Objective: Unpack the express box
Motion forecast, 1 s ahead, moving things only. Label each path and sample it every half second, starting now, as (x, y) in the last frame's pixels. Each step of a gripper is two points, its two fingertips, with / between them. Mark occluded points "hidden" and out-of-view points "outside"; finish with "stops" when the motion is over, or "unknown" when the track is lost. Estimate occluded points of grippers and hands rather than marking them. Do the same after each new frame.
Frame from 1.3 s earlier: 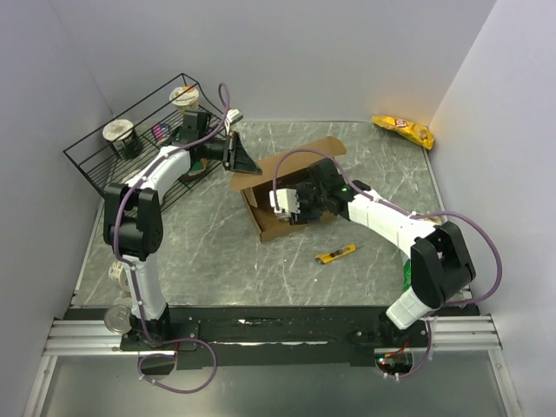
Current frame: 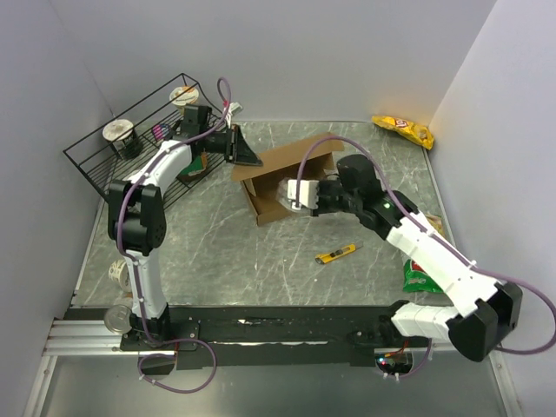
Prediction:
brown cardboard box: (286, 178) (282, 182) (280, 188)
gray plastic-wrapped package: (301, 195) (337, 213) (353, 224)
robot's left gripper: (261, 163)/(261, 163) (250, 168)/(257, 166) (241, 145)/(252, 150)
robot's right gripper: (309, 192)/(309, 192) (347, 213)/(364, 191) (345, 167)/(373, 152)

